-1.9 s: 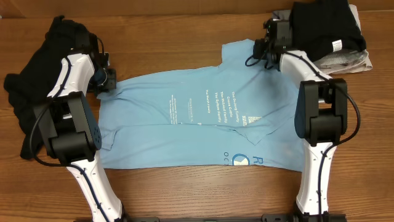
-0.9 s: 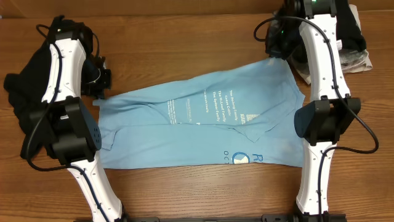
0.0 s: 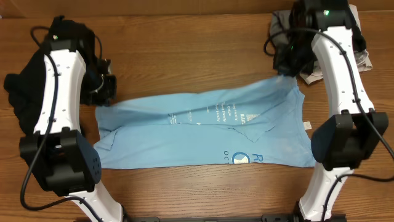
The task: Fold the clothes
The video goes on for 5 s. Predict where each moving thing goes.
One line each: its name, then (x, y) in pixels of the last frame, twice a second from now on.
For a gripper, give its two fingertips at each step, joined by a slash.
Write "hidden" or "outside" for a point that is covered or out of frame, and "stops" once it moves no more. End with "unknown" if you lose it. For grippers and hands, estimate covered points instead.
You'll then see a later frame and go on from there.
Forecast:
light blue printed t-shirt: (211, 128) (213, 135) (213, 137) (213, 137) (212, 137) (211, 137) (210, 137) (208, 134) (206, 128) (220, 129) (226, 131)
robot's left gripper: (108, 108)/(108, 108) (114, 130)/(114, 130) (115, 139)/(120, 139) (114, 134)/(125, 133) (103, 134)/(117, 132) (95, 142)/(122, 138) (111, 139)/(112, 138) (108, 124)/(108, 124) (117, 101)/(117, 101) (167, 99)/(168, 99) (196, 112)/(197, 112)
robot's right gripper: (279, 77)/(280, 77) (298, 115)/(298, 115) (287, 128)/(301, 135) (288, 124)/(310, 138) (282, 124)/(304, 137) (281, 124)/(304, 137) (281, 124)/(304, 136) (278, 121)/(299, 133) stops

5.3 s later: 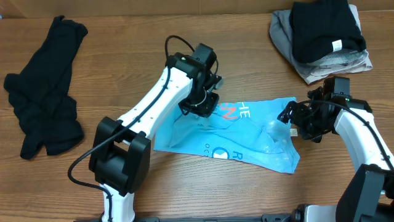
robot's left gripper: (207, 114)/(207, 114) (199, 113)/(221, 122) (189, 108)/(213, 120) (194, 98)/(212, 116) (198, 102)/(211, 116) (205, 115)/(206, 117) (207, 122)/(207, 122) (221, 142)/(237, 156) (207, 129)/(228, 144) (181, 94)/(205, 101) (171, 90)/(195, 96)
robot's right gripper: (278, 118)/(299, 131) (278, 118)/(299, 131) (278, 117)/(299, 130) (278, 118)/(299, 130) (278, 117)/(299, 130) (278, 117)/(299, 129) (279, 116)/(299, 128) (279, 116)/(299, 128) (279, 115)/(299, 127) (282, 120)/(302, 130) (274, 129)/(296, 136)

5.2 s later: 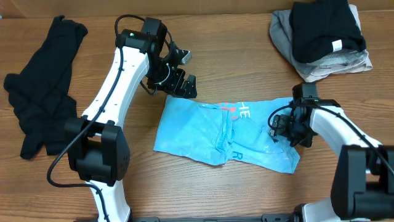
light blue printed t-shirt: (228, 131) (237, 130) (243, 129) (236, 129) (221, 130) (216, 133) (215, 134) (215, 134) (214, 134) (213, 133) (208, 132)
robot's left gripper: (171, 90)/(195, 96) (161, 89)/(186, 95) (117, 88)/(145, 86) (103, 91)/(131, 87) (103, 91)/(131, 87) stops
robot's right gripper: (273, 134)/(295, 141) (278, 136)/(279, 136) (305, 117)/(305, 117) (257, 114)/(258, 114) (217, 123)/(217, 123) (181, 137)/(196, 133) (186, 118)/(209, 113) (208, 114)/(227, 114) (215, 114)/(218, 114) (191, 96)/(191, 96) (168, 116)/(191, 113)

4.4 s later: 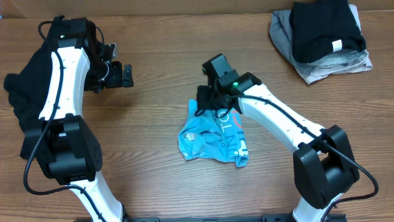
light blue printed t-shirt: (214, 134) (209, 132) (207, 131) (207, 129) (207, 129) (207, 132) (207, 134) (212, 129) (221, 120) (229, 111) (231, 109)
robot's left gripper: (104, 89)/(132, 85) (104, 88)/(132, 84) (104, 86)/(132, 83) (104, 86)/(132, 83) (104, 86)/(132, 83) (104, 86)/(132, 83) (105, 87)/(133, 83) (122, 99)/(148, 96) stops
robot's right gripper: (201, 102)/(201, 102) (161, 112)/(183, 109) (190, 121)/(210, 118) (189, 143)/(204, 137) (199, 146)/(199, 146) (178, 194)/(195, 173) (195, 141)/(223, 131) (230, 128)/(230, 128) (234, 146)/(234, 146) (248, 89)/(251, 89) (236, 72)/(262, 77)

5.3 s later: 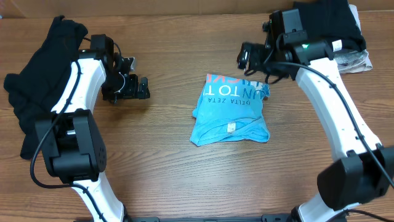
light blue printed t-shirt: (231, 109) (231, 109) (234, 108) (235, 103) (233, 101) (230, 98) (225, 93) (234, 89) (257, 63) (278, 42) (299, 20)
robot's right gripper: (237, 64)/(266, 70) (221, 135)/(247, 137) (227, 132)/(252, 135) (255, 103)/(274, 115) (234, 109)/(252, 129) (241, 107)/(254, 120) (244, 104)/(244, 105) (248, 89)/(249, 90) (250, 47)/(250, 47) outside outside

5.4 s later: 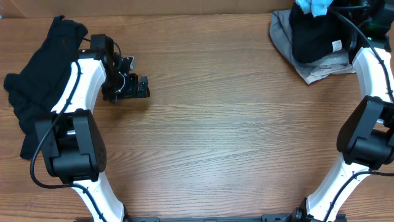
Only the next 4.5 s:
light blue printed t-shirt: (316, 3) (320, 15) (329, 20) (330, 21) (331, 26) stops
robot's right gripper: outside (338, 11)/(338, 11) (346, 24)/(352, 36) outside/(366, 6) outside/(347, 9) (309, 23)/(334, 31) outside outside outside (341, 26)/(386, 31)

